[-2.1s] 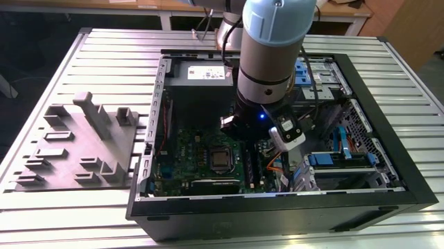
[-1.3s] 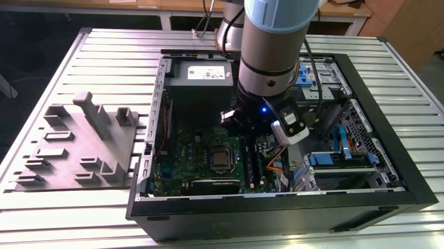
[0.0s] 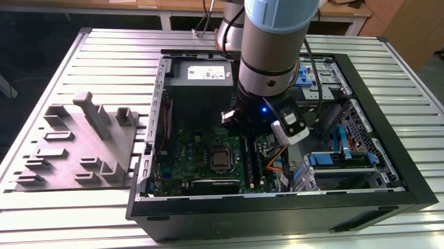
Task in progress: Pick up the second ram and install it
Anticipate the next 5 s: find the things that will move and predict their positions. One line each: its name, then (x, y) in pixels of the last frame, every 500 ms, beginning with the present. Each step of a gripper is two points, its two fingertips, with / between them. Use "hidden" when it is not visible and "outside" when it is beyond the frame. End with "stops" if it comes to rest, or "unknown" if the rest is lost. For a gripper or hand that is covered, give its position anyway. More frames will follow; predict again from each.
gripper: (250, 142)/(250, 142) (250, 142)/(250, 142) (250, 142)/(250, 142) (250, 140)/(249, 140) (249, 138)/(249, 138) (249, 134)/(248, 134) (248, 129)/(248, 129) stops

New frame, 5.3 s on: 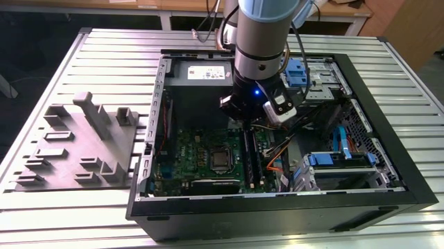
gripper: (246, 127)/(246, 127) (246, 128)/(246, 128) (246, 128)/(246, 128) (246, 128)/(245, 128) (246, 128)/(245, 128) (246, 126)/(246, 126) (246, 125)/(246, 125) (246, 127)/(246, 127) (247, 131)/(247, 131) (248, 136)/(248, 136) (248, 140)/(248, 140)

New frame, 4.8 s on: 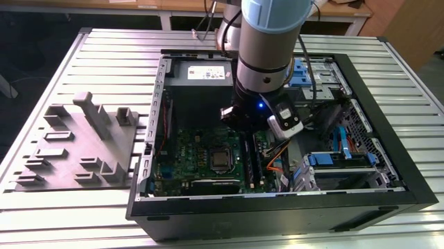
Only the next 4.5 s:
gripper: (248, 138)/(248, 138) (249, 143)/(249, 143) (249, 148)/(249, 148) (250, 153)/(250, 153) (251, 159)/(251, 159) (252, 162)/(251, 162) (252, 162)/(251, 162) (252, 164)/(252, 164) (252, 167)/(252, 167) (252, 168)/(252, 168)

